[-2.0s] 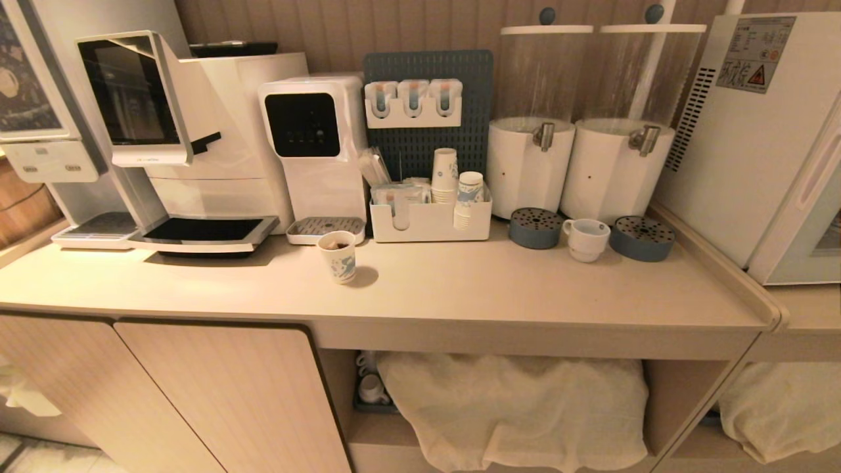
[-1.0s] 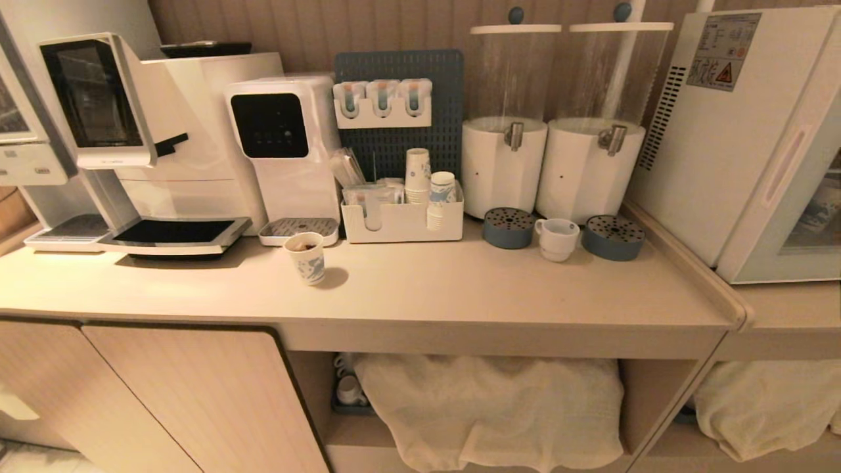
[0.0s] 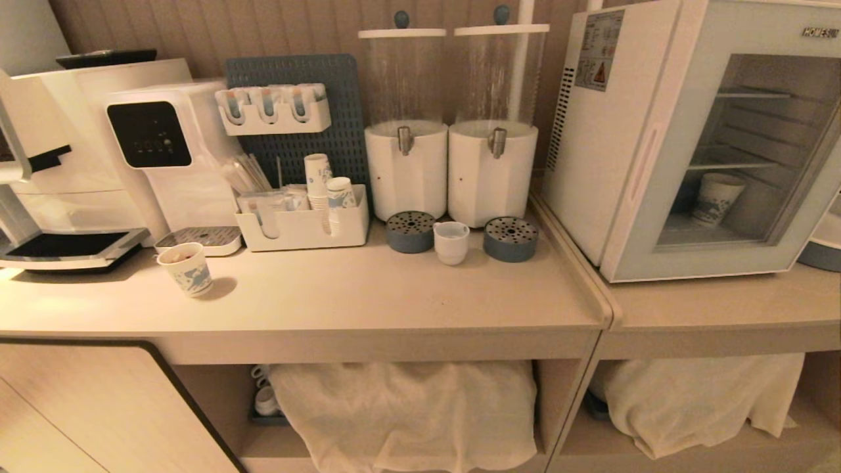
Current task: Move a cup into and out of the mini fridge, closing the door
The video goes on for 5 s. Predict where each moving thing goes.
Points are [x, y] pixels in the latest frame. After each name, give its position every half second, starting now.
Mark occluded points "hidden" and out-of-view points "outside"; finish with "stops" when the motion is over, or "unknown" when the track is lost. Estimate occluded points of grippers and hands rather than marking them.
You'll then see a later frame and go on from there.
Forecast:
white mini fridge door with glass window: [737, 147] [684, 142] [623, 142] [553, 142] [493, 145] [477, 146] stops

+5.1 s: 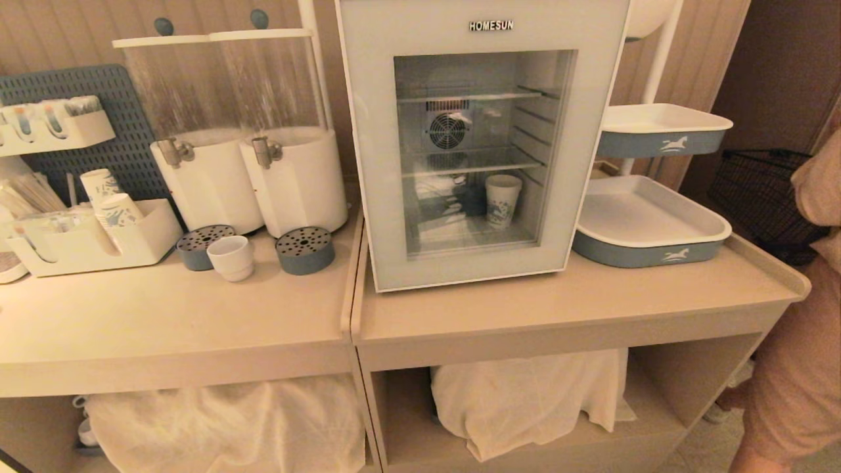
robot's left gripper: outside outside outside outside outside [77, 172] [260, 190] [288, 194] [334, 211] [347, 213] [344, 206]

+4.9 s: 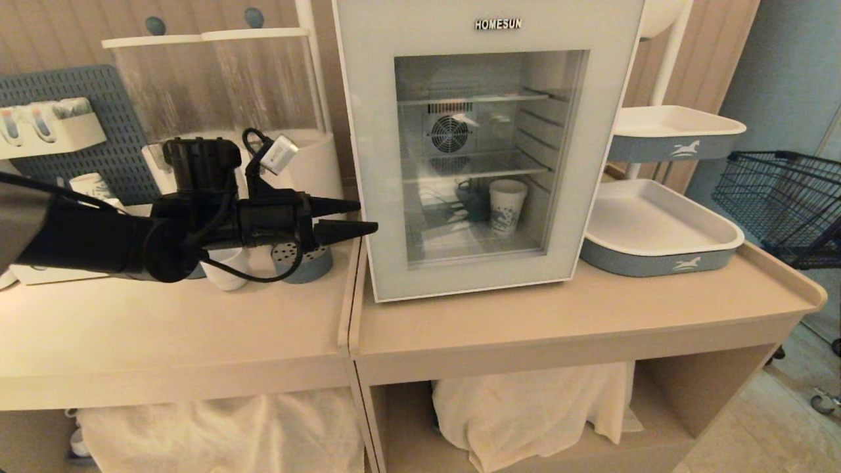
white mini fridge door with glass window: [482, 151] [482, 151] [482, 151] [483, 152] [484, 153] [486, 153] [501, 160] [524, 170] [546, 180] [605, 191] [669, 202]
robot's left gripper: [346, 208] [342, 207] [342, 205] [344, 202] [355, 199] [359, 206] [353, 204] [371, 216] [467, 276] [436, 366] [251, 245]

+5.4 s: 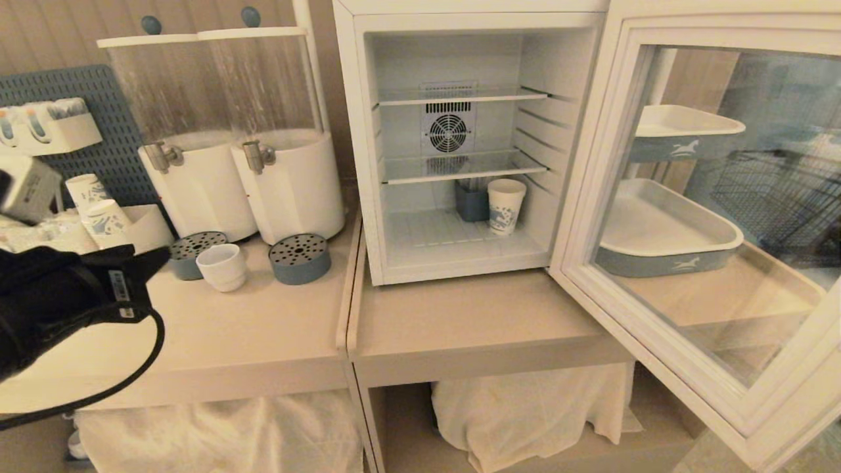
white mini fridge door with glass window: [720, 210] [720, 210] [720, 210] [720, 210] [720, 210] [720, 210] [720, 210] [713, 206] [694, 185] [692, 182] [729, 181]
robot's left gripper: [130, 256] outside outside outside outside stops

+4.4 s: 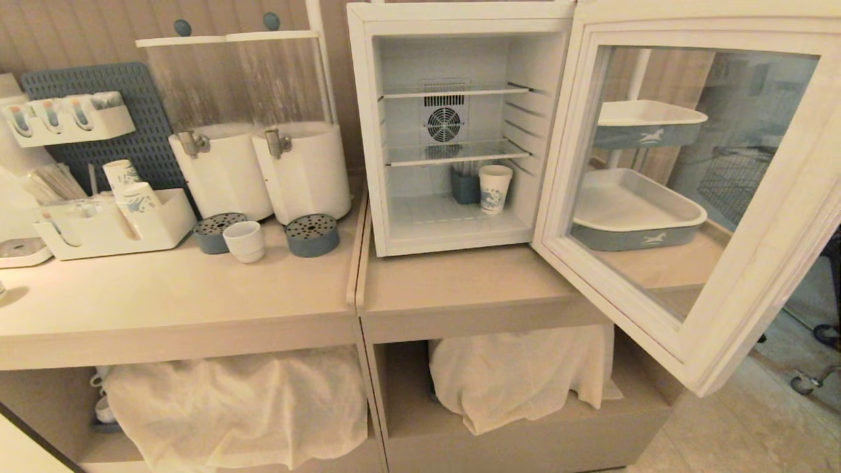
white mini fridge door with glass window: [685, 183] [723, 181] [754, 177] [782, 177] [802, 194] [808, 194] [813, 194] [818, 211] [831, 242] hidden hidden

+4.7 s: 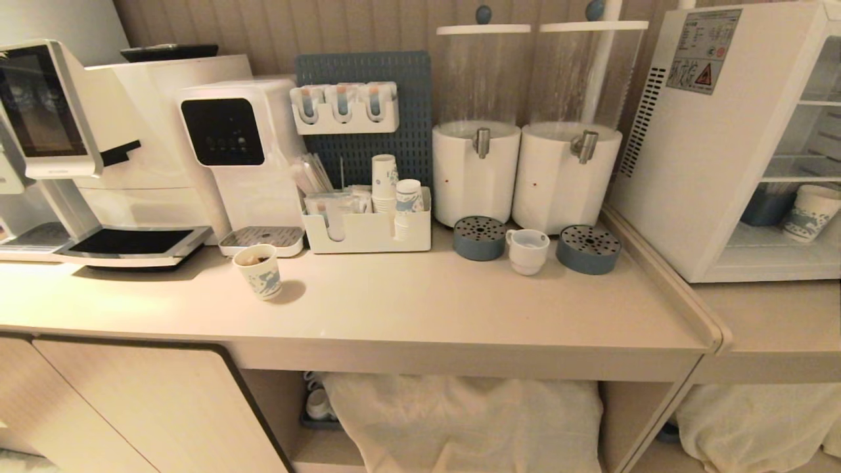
robot's right gripper: outside outside outside [831, 222] [670, 262] [593, 287] [584, 307] [573, 299] [564, 293] [559, 287] [554, 267]

